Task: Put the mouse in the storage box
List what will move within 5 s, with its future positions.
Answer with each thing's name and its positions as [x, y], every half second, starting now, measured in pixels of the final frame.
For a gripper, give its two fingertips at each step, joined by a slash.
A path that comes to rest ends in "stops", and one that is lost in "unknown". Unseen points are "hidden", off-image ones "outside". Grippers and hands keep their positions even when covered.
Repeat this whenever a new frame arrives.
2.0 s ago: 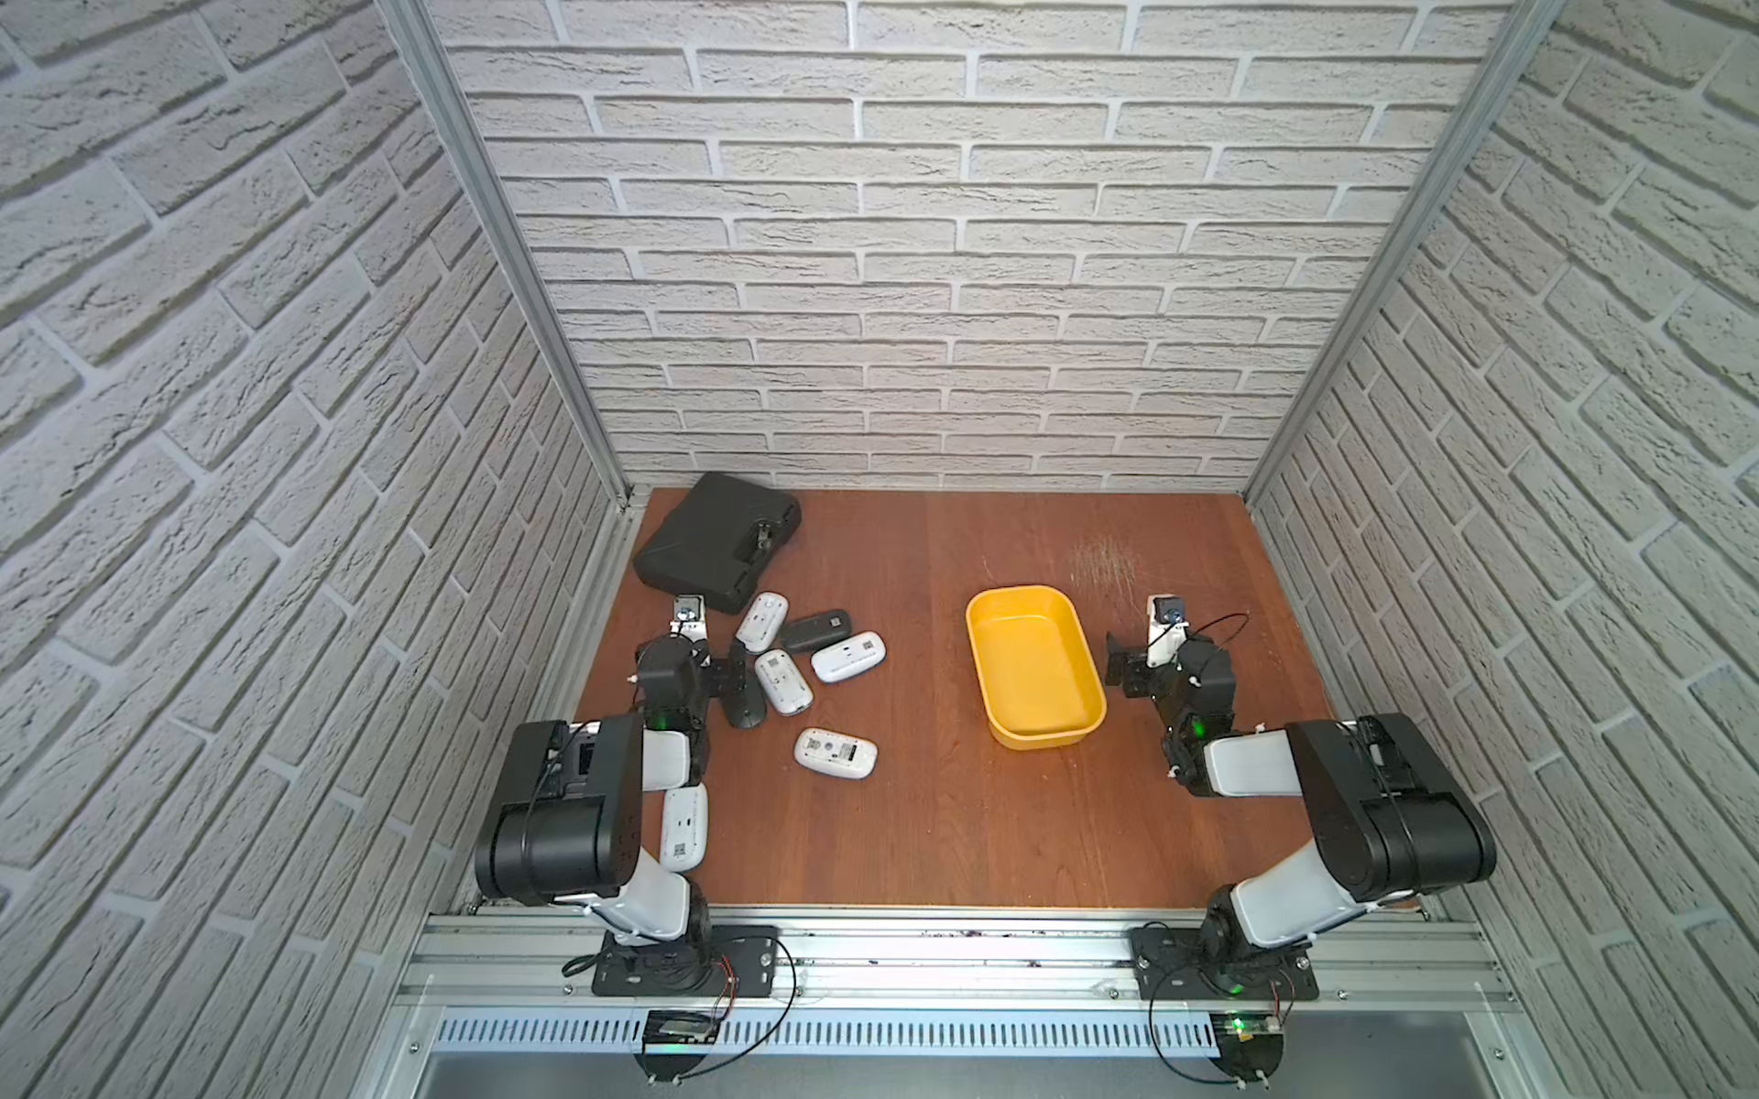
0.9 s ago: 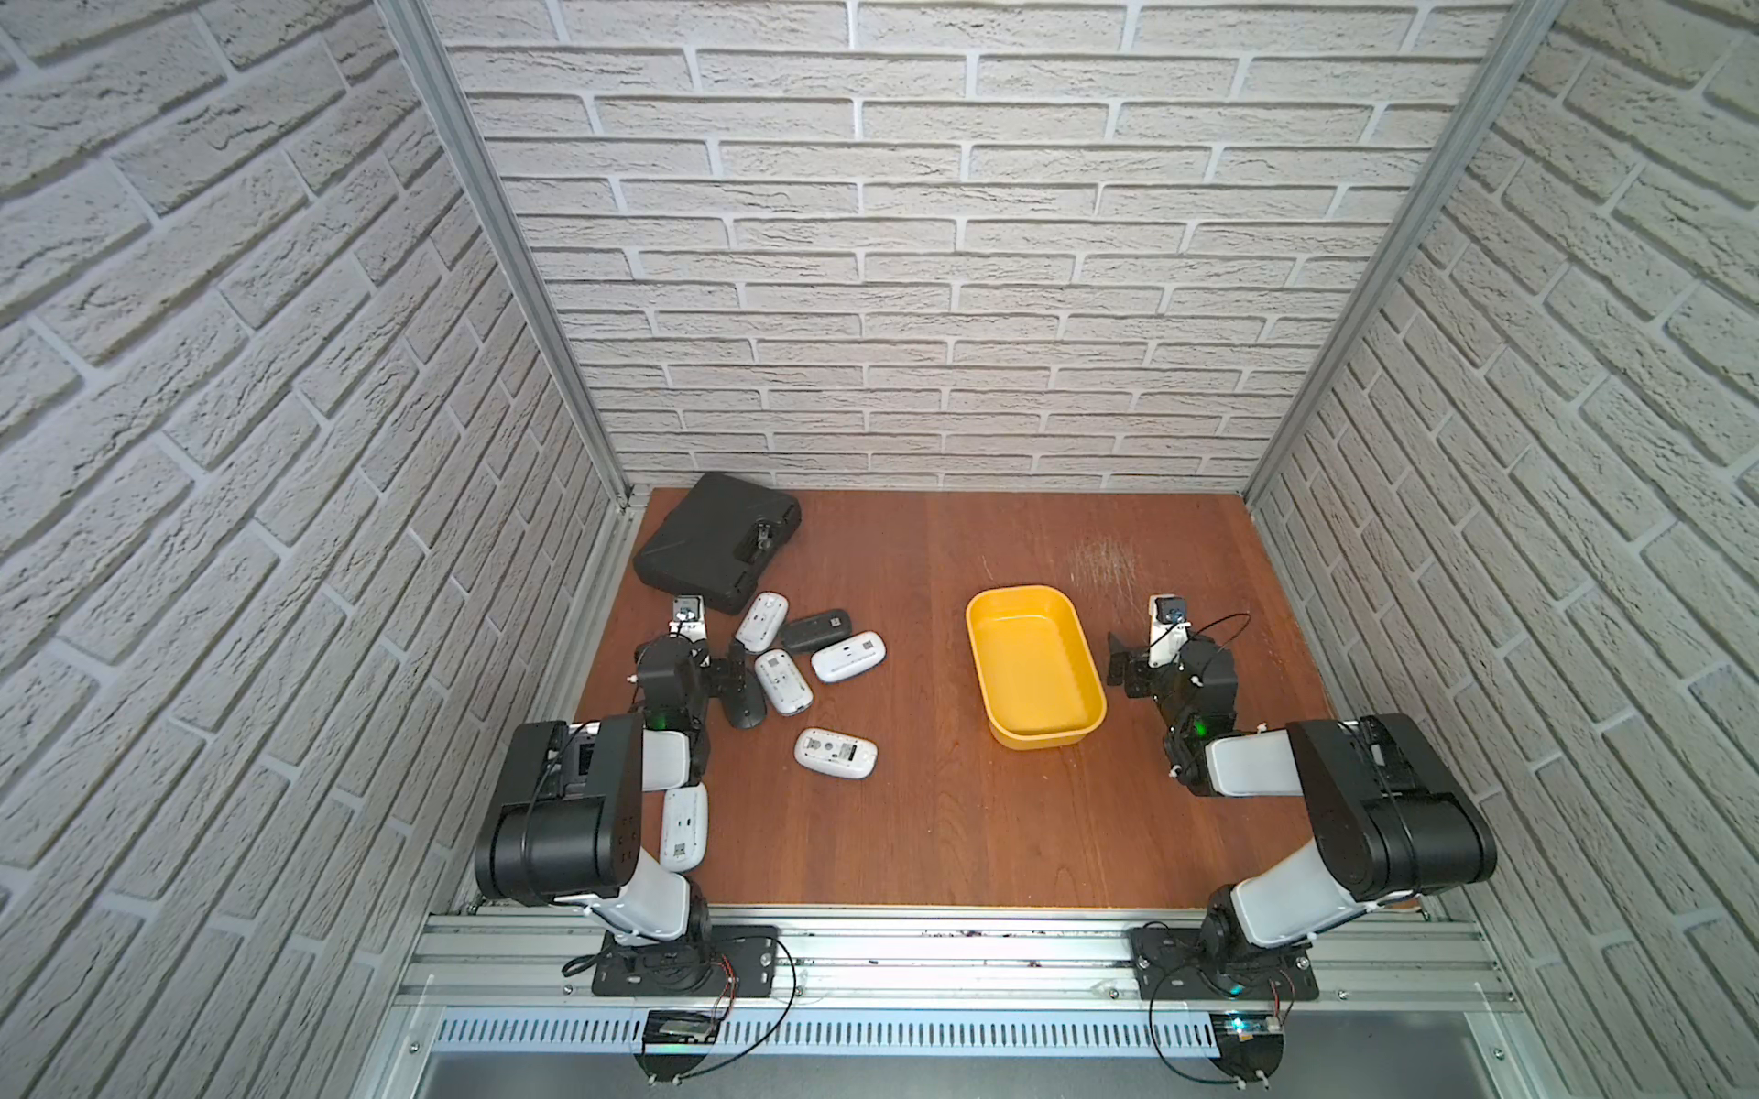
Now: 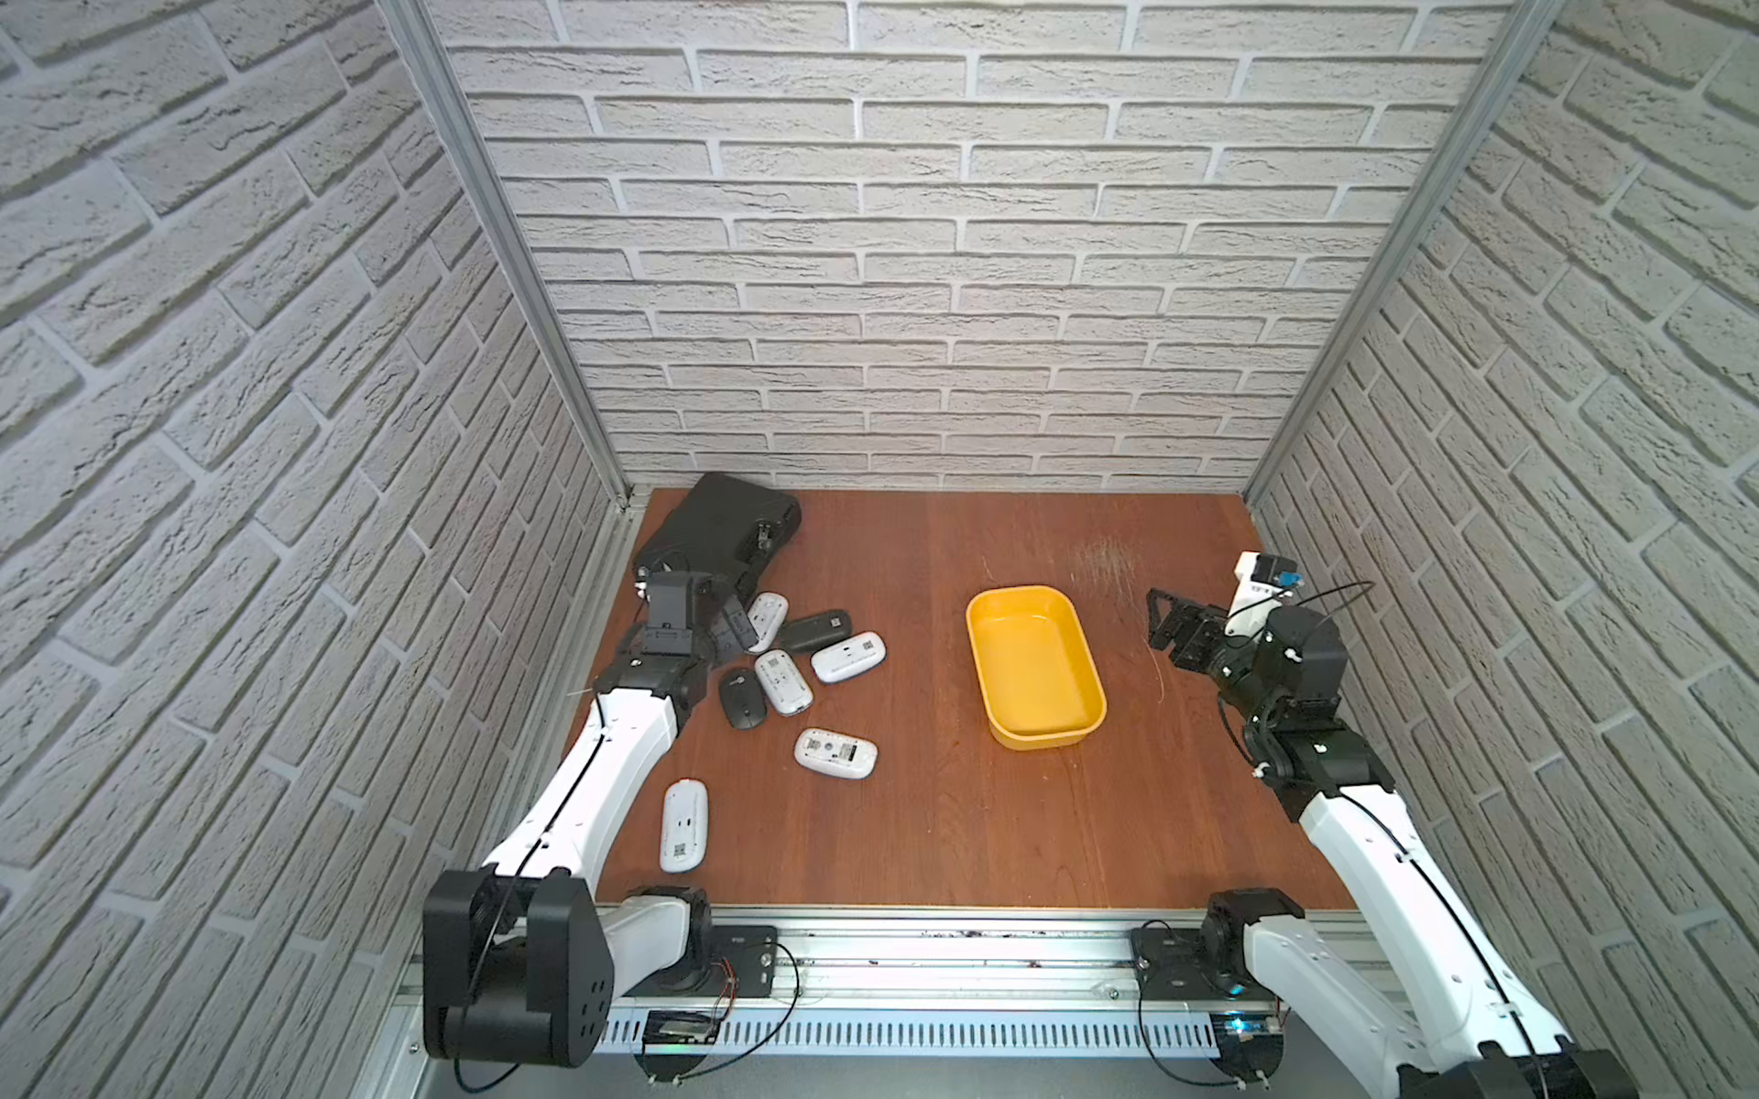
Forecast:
black rounded mouse: [742, 695] [742, 695] [742, 695] [738, 697] [823, 648] [944, 660] [951, 679] [964, 668] [1022, 620] [1056, 593] [1057, 590]
robot's left gripper: [672, 651]/[735, 617] [702, 707]/[763, 681] [703, 708]/[755, 686] [712, 711]/[752, 693] [783, 653]/[826, 648] [927, 647]/[961, 680] [937, 663]/[965, 701] [930, 661]/[962, 704] [854, 635]/[918, 674] [837, 659]/[902, 692] [836, 661]/[902, 693]
robot's right gripper: [1150, 593]/[1204, 609] [1116, 627]/[1167, 640] [1114, 634]/[1164, 646] [1113, 636]/[1162, 648] [1106, 643]/[1148, 652] [1026, 640]/[1051, 643] [943, 665]/[965, 667] [928, 671]/[941, 672] [1024, 609]/[1042, 614] [1054, 582]/[1075, 584] [1042, 588]/[1063, 589]

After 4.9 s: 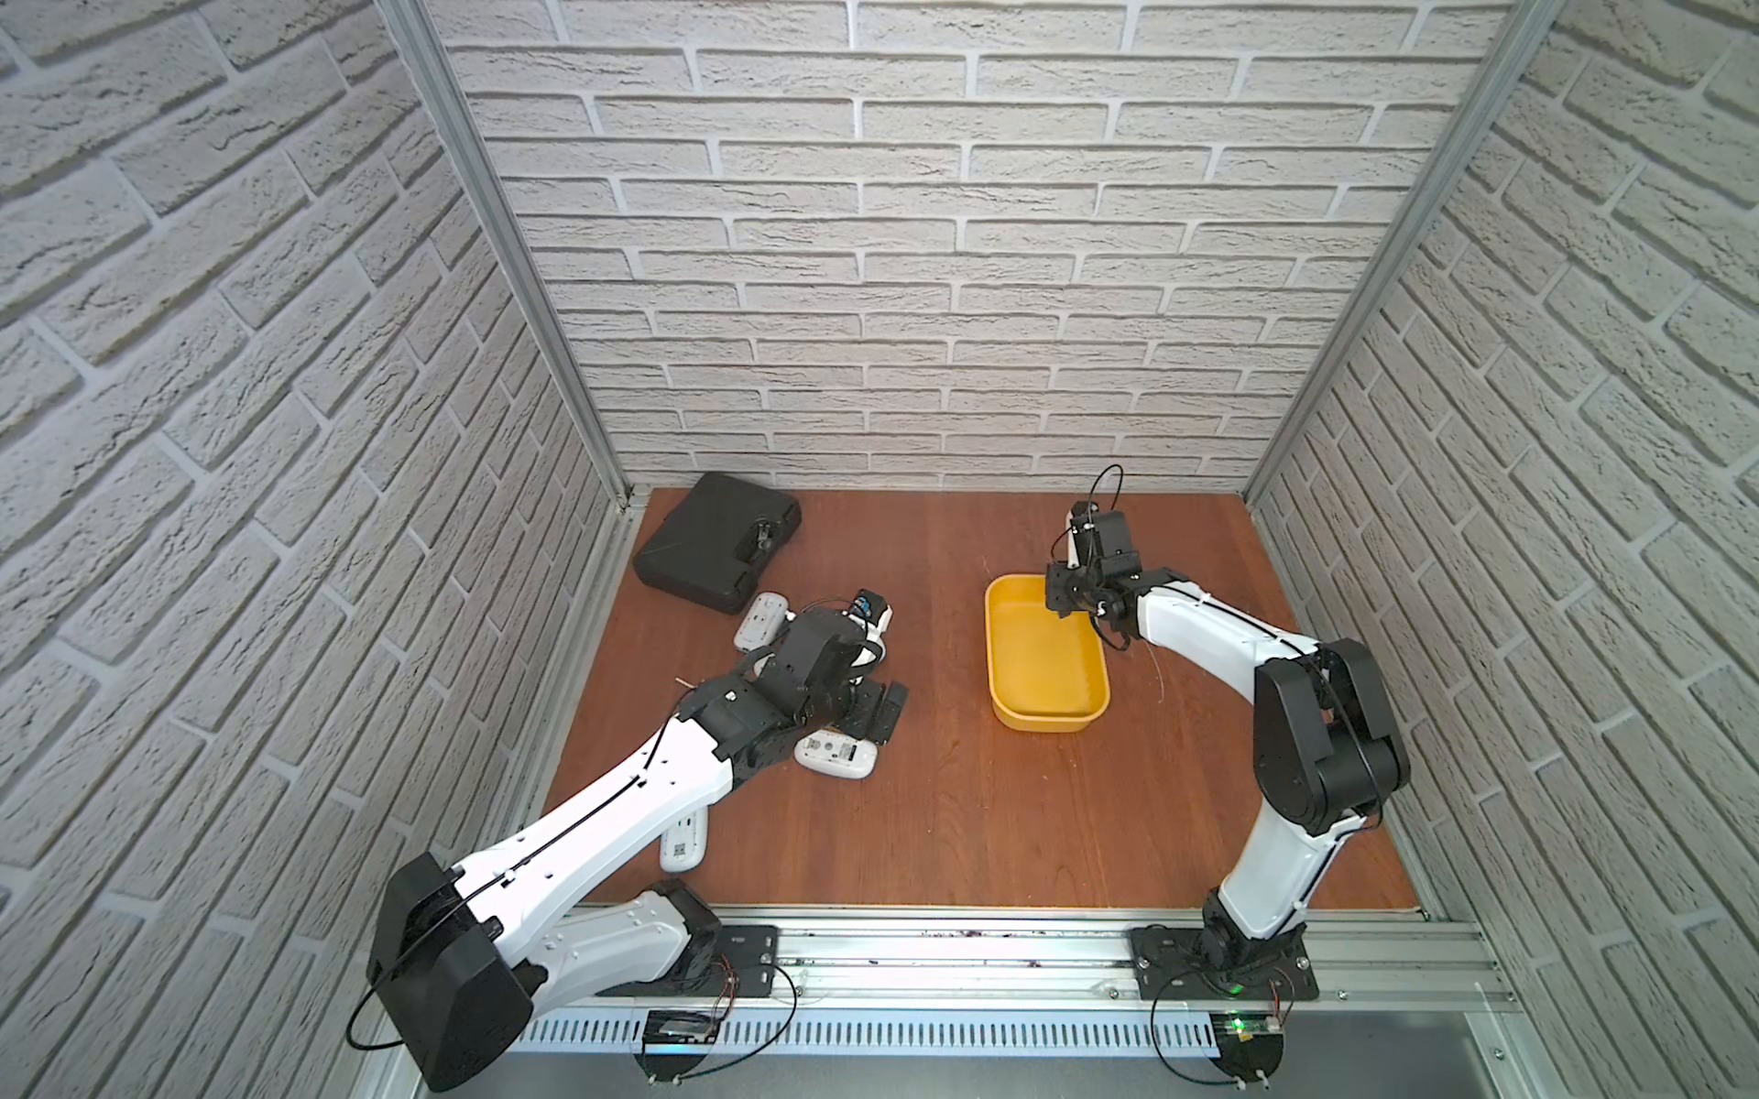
black rounded mouse: [1061, 588] [1039, 599] [1026, 610] [1020, 618] [1020, 618] [1020, 618] [1020, 618] [1020, 618] [1020, 618] [1020, 618] hidden
white mouse: hidden hidden hidden hidden [789, 681] [790, 682] [784, 686] [788, 697] [889, 652] [913, 659] [926, 660]
robot's left gripper: [837, 661]/[902, 693] [835, 662]/[900, 693] [833, 669]/[898, 700] [756, 692]/[823, 685] [748, 703]/[807, 686] [758, 695]/[811, 679] [760, 691]/[802, 678] [767, 702]/[806, 691] [875, 655]/[911, 672] [897, 655]/[931, 679] [897, 656]/[931, 680]
robot's right gripper: [1052, 581]/[1073, 581] [1021, 593]/[1039, 598] [1026, 598]/[1058, 608] [1033, 585]/[1073, 593] [1012, 616]/[1051, 615] [1012, 624]/[1051, 622] [1011, 625]/[1049, 622] [1010, 623]/[1044, 622] [951, 621]/[973, 623] [910, 639]/[932, 639] [898, 653]/[910, 652]

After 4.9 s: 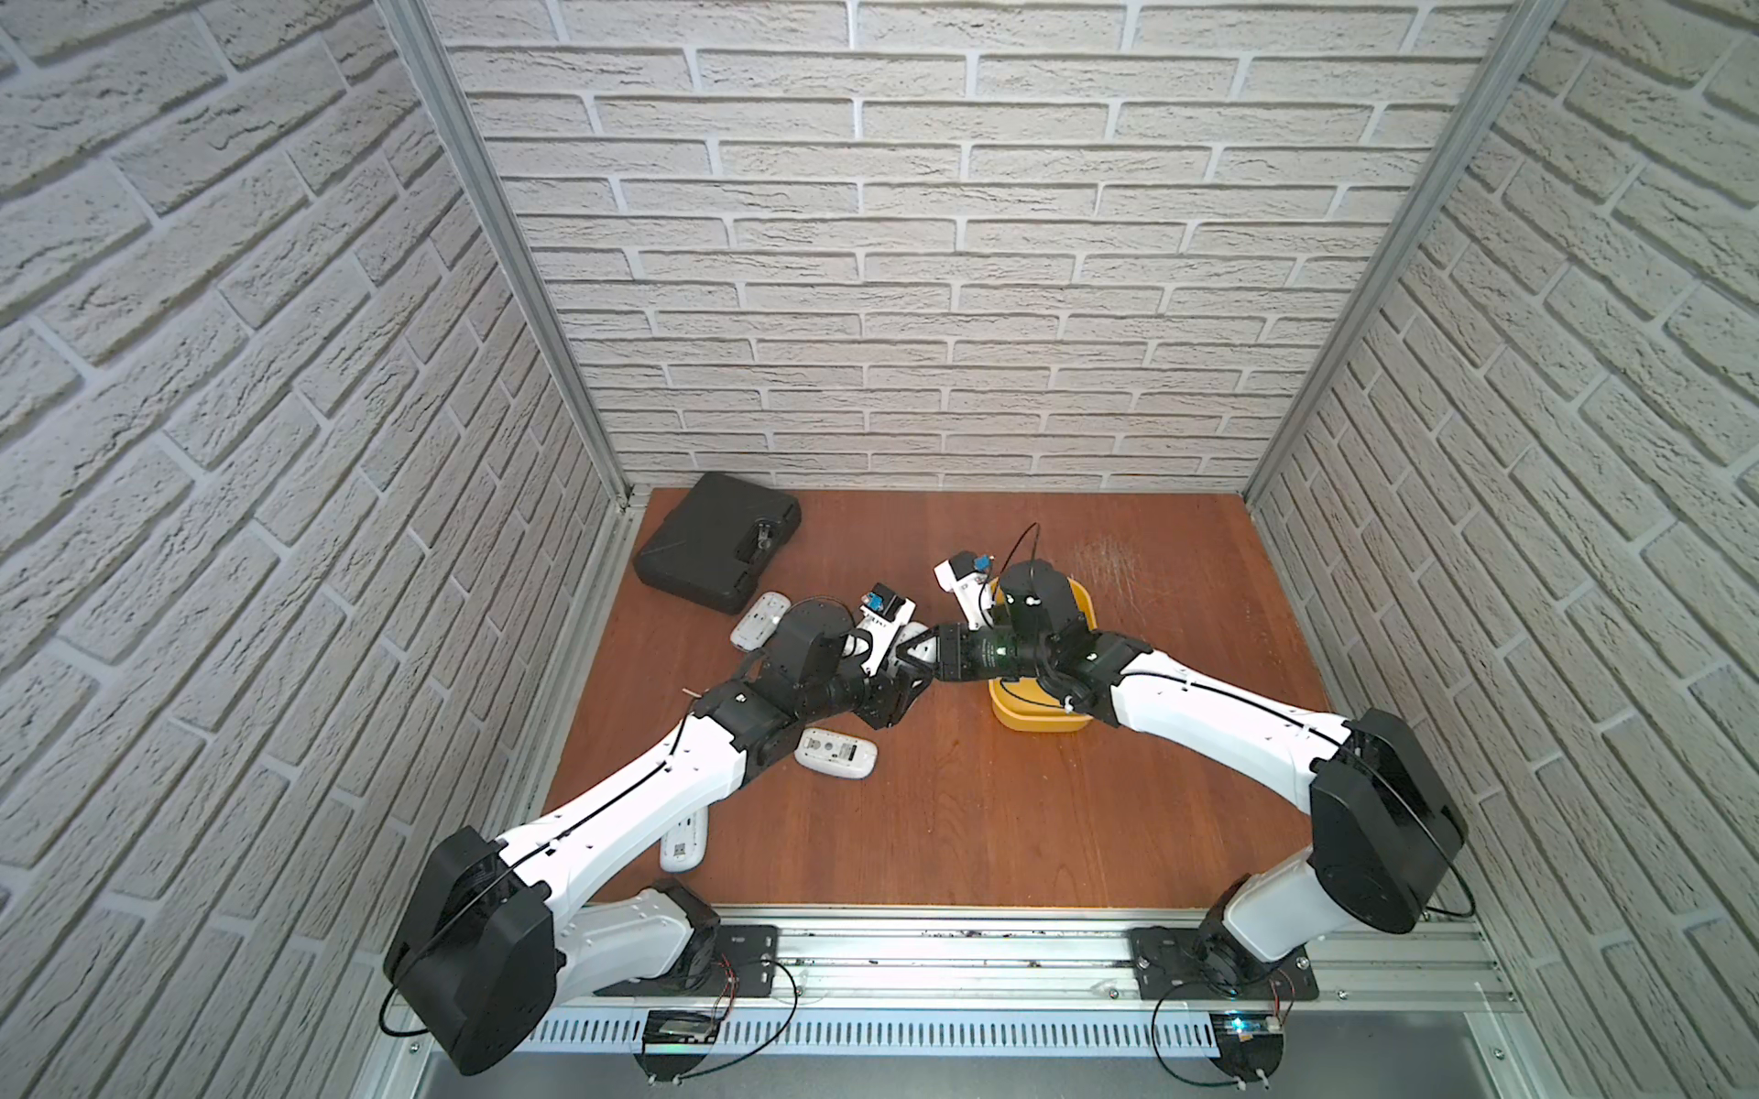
white mouse: [915, 659] [999, 661] [1063, 663] [1045, 663] stops
robot's left gripper: [898, 656]/[931, 680] [841, 644]/[902, 670] [792, 653]/[858, 662] [775, 663]/[842, 665] [769, 670]/[837, 670] [766, 677]/[835, 676] [770, 705]/[835, 694] [810, 762]/[876, 738] [811, 772]/[872, 744] [819, 751]/[869, 736] [832, 746]/[874, 743]
robot's right gripper: [898, 653]/[909, 652] [1012, 612]/[1030, 610] [1066, 629]/[1083, 622] [1033, 623]/[1048, 613] [1025, 630]/[1042, 613] [1006, 637]/[1041, 607] [995, 631]/[1039, 607] stops

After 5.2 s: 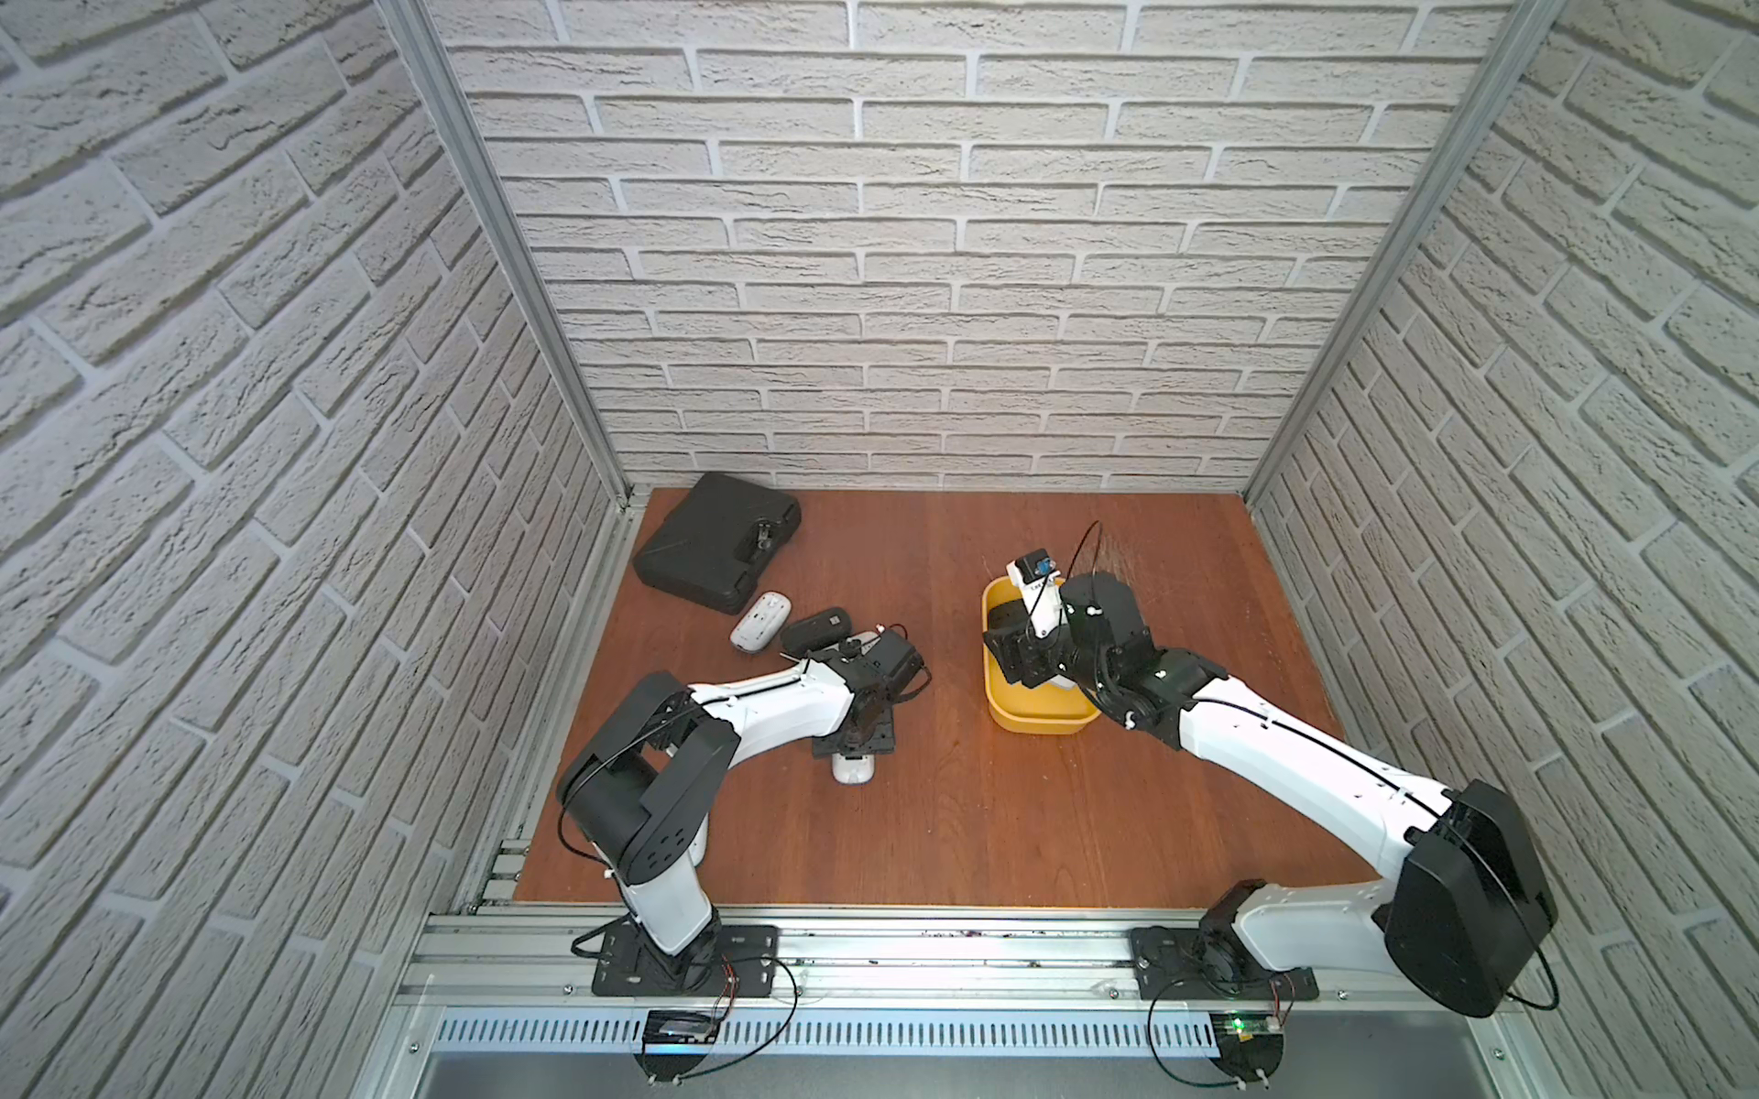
silver mouse with white underside: [855, 747] [881, 702] [890, 694] [893, 695] [891, 698] [1003, 644] [1044, 671] [1052, 678] [1046, 682] [1040, 696] [1042, 698]
robot's left gripper: [834, 745]/[876, 742] [858, 699]/[901, 706] [869, 680]/[908, 704] [875, 676]/[911, 704] [867, 673]/[915, 709] [792, 663]/[863, 691] [768, 679]/[838, 695] [769, 686]/[838, 700] [765, 692]/[835, 705] stops
robot's right gripper: [986, 637]/[1029, 616] [993, 625]/[1035, 611] [946, 645]/[977, 640] [882, 689]/[906, 684] [878, 683]/[889, 681] [1018, 621]/[1036, 620] [1052, 656]/[1071, 653] [1046, 650]/[1064, 647] [1058, 645]/[1076, 641] [1030, 668]/[1054, 655] [1005, 679]/[1042, 659]

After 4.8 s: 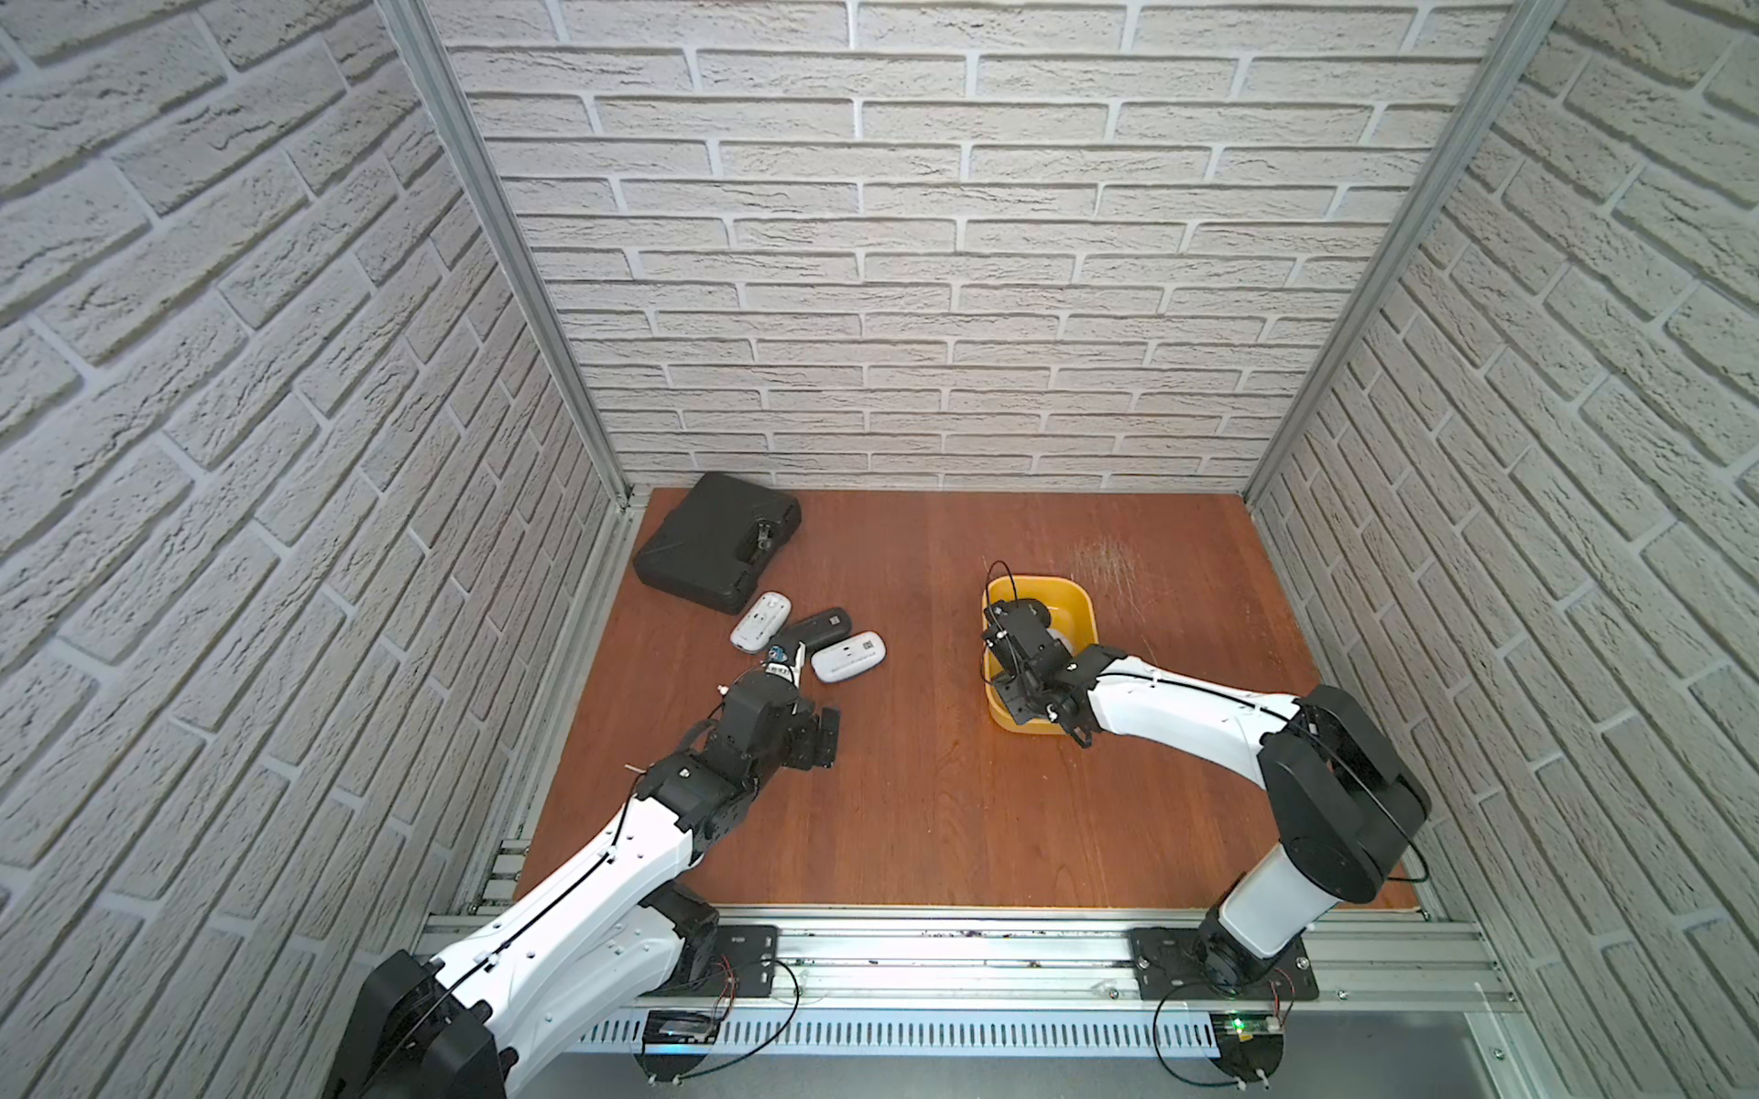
white mouse: [849, 657] [849, 657] [849, 657] [850, 659] [853, 669] [855, 686] [858, 703] [875, 696] [892, 690] [907, 677] [918, 665]
robot's left gripper: [765, 699]/[834, 711] [782, 673]/[845, 678] [828, 628]/[879, 629] [829, 660]/[878, 662] [839, 660]/[888, 668] [847, 674]/[884, 684] [840, 700]/[877, 711] [871, 686]/[905, 703] [886, 689]/[918, 710] [888, 692]/[918, 713] [834, 660]/[892, 682]
robot's right gripper: [1011, 686]/[1045, 666] [1006, 659]/[1051, 640] [1015, 658]/[1061, 642] [1022, 659]/[1068, 643] [1022, 659]/[1069, 643] [1024, 658]/[1070, 643] [1020, 662]/[1064, 648] [960, 673]/[993, 666] [900, 679]/[926, 679] [886, 682]/[895, 684] [941, 634]/[955, 634]

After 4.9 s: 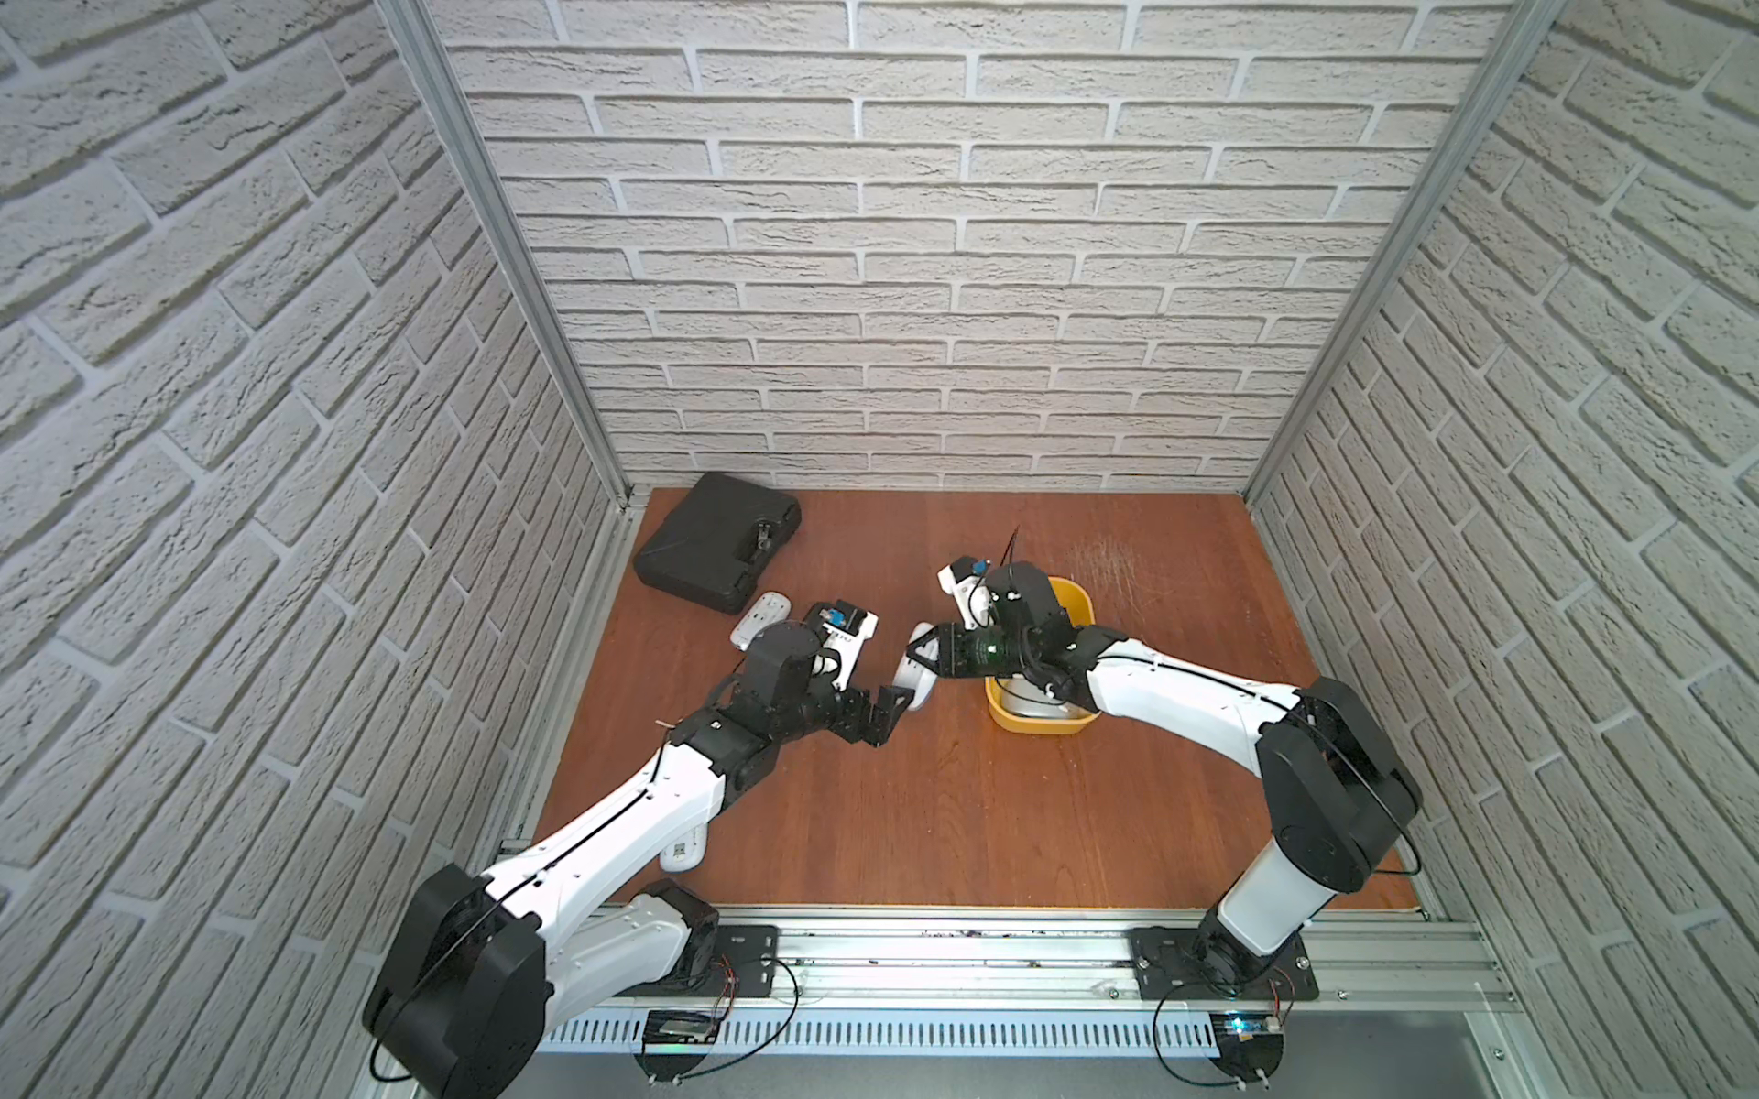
white mouse: [918, 665] hidden hidden hidden hidden [1047, 607] stops
flat dark grey mouse: [814, 629] [814, 629] [814, 629] [814, 629] [814, 629] [814, 629] [814, 629] [820, 637] [829, 646] [841, 656] [868, 667]
robot's left gripper: [856, 667]/[911, 695] [792, 677]/[853, 684] [789, 680]/[851, 686] [788, 681]/[850, 687] [784, 679]/[846, 684] [774, 651]/[831, 644] [788, 626]/[840, 621] [795, 639]/[842, 641] [804, 639]/[842, 644] [827, 658]/[863, 663] [875, 670]/[909, 684]
robot's right gripper: [910, 649]/[923, 649] [1030, 596]/[1047, 592] [1044, 592]/[1058, 583] [1037, 599]/[1051, 588] [1017, 607]/[1052, 583] [1007, 619]/[1050, 603] [1011, 630]/[1053, 617] [1011, 633]/[1054, 620] [1012, 632]/[1055, 620] [1011, 632]/[1052, 621] [984, 632]/[1017, 631]

